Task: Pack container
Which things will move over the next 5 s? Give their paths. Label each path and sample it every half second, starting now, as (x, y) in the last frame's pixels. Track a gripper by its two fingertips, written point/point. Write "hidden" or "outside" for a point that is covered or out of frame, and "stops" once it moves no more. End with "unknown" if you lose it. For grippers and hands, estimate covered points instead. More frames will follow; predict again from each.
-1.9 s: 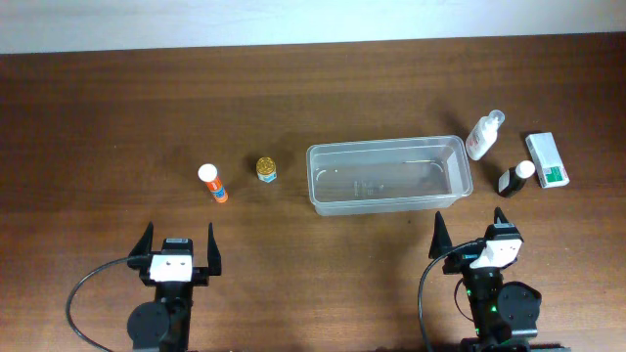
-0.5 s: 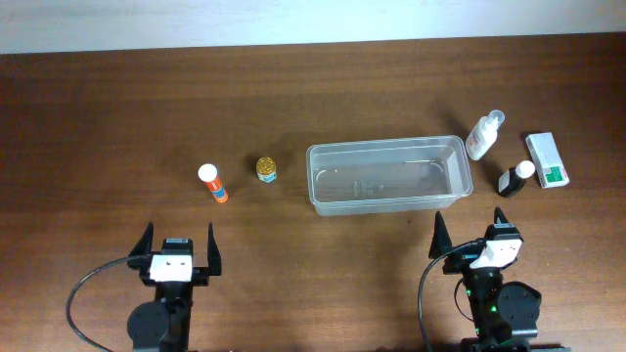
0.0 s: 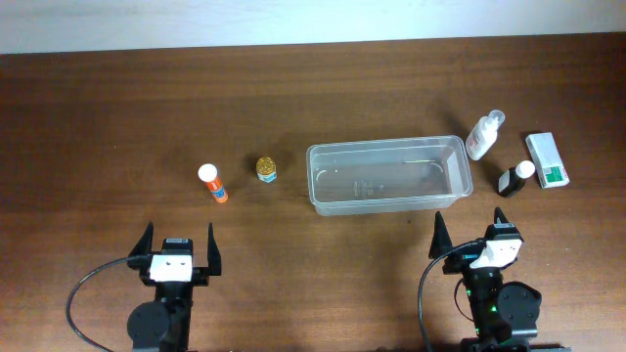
white spray bottle: (484, 136) (484, 136) (484, 136) (484, 136) (484, 136) (484, 136) (484, 136) (484, 136) (489, 133) (502, 124) (475, 136)
robot's right gripper: (439, 213)/(489, 210) (437, 212)/(487, 209) (454, 204)/(514, 194) (477, 127)/(536, 117) (493, 104)/(544, 102) (478, 124)/(519, 121) (470, 125)/(508, 123) (480, 122)/(497, 122) (483, 123)/(489, 123) (509, 98)/(516, 98) (473, 119)/(480, 120)

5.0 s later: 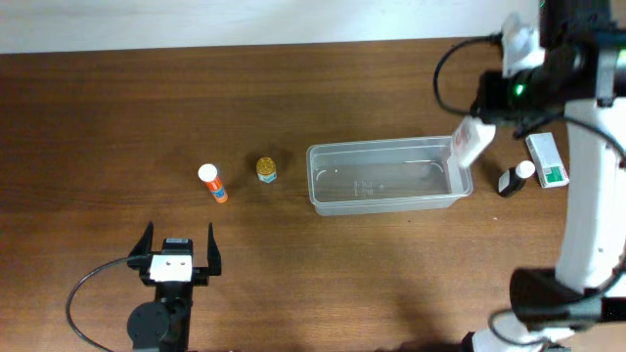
white spray bottle: (475, 136) (452, 155) (443, 163) stops
dark bottle with white cap: (515, 179) (515, 179) (515, 179) (515, 179) (515, 179) (515, 179) (515, 179) (515, 179) (517, 179) (523, 177) (505, 145)
robot's right gripper: (473, 119)/(480, 120) (448, 135)/(455, 135) (440, 146)/(446, 146) (436, 147)/(448, 146) (439, 125)/(461, 123) (538, 136)/(585, 145) (519, 160)/(565, 172) (500, 170)/(537, 182) (501, 176)/(524, 184) (509, 182)/(519, 185) (520, 142)/(531, 146)

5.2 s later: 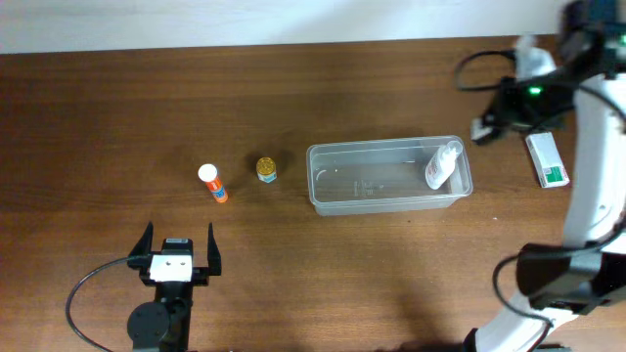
dark bottle with white cap: (492, 124) (429, 150) (419, 161) (414, 175) (413, 181) stops
robot's right gripper: (479, 122)/(491, 124) (419, 146)/(430, 145) (410, 161)/(420, 160) (404, 170)/(416, 168) (402, 167)/(416, 165) (430, 92)/(455, 90) (539, 125)/(587, 131) (538, 150)/(585, 152) (524, 168)/(566, 168) (522, 172)/(559, 173) (530, 172)/(552, 173)

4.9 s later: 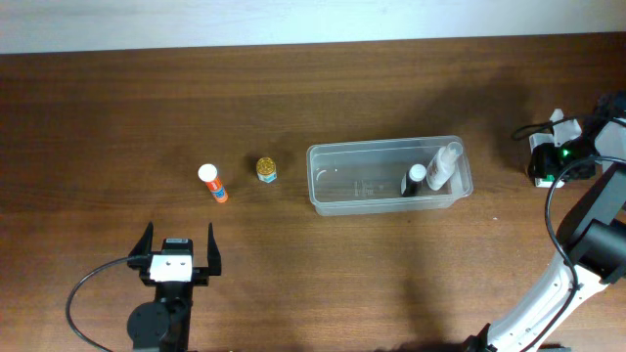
white and green box: (546, 160) (543, 140) (536, 88) (433, 83) (346, 173) (364, 181) stops
robot's left gripper: (154, 225)/(208, 225) (154, 225)/(208, 225) (154, 225)/(208, 225) (154, 225)/(208, 225) (154, 225)/(208, 225) (154, 225)/(208, 225) (154, 225)/(208, 225) (154, 225)/(208, 225) (155, 213)/(212, 218) (186, 146)/(242, 184) (251, 88)/(292, 124)
robot's right gripper: (529, 172)/(554, 173) (536, 166)/(552, 169) (542, 107)/(557, 111) (418, 106)/(436, 95) (391, 180)/(407, 166) (401, 151)/(433, 135) (542, 106)/(594, 130) (537, 111)/(583, 136) stops

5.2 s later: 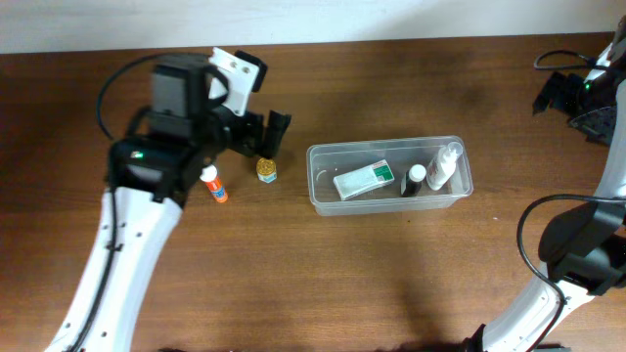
small jar with gold lid: (266, 169) (266, 169) (266, 169) (266, 169) (266, 169) (266, 169) (266, 169) (266, 169) (266, 170) (267, 164) (266, 153)
robot's left gripper: (237, 100)/(286, 120) (226, 114)/(279, 124) (233, 123)/(281, 130) (238, 142)/(283, 149) (240, 159)/(283, 167) (247, 170)/(288, 177) (252, 173)/(284, 178) (256, 172)/(281, 176) (259, 170)/(279, 173) (260, 172)/(276, 175) (267, 128)/(285, 131)

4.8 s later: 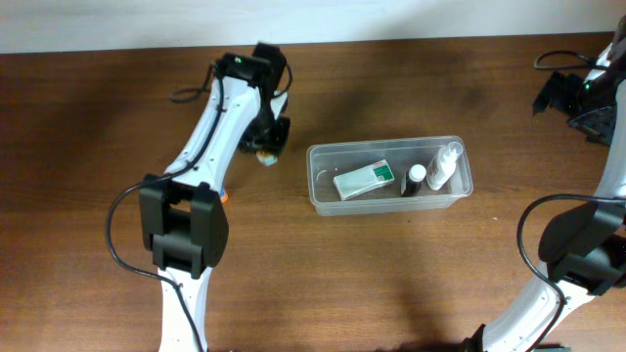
small jar with gold lid: (266, 153) hidden hidden hidden hidden (384, 168) stops
robot's left gripper: (259, 150)/(276, 153) (326, 138)/(345, 146) (361, 157)/(378, 167) (364, 164)/(381, 175) (361, 169)/(379, 180) (355, 133)/(379, 146) (289, 73)/(325, 84) (222, 127)/(257, 130) (188, 163)/(224, 158) (197, 181)/(231, 176) (199, 183)/(232, 178)

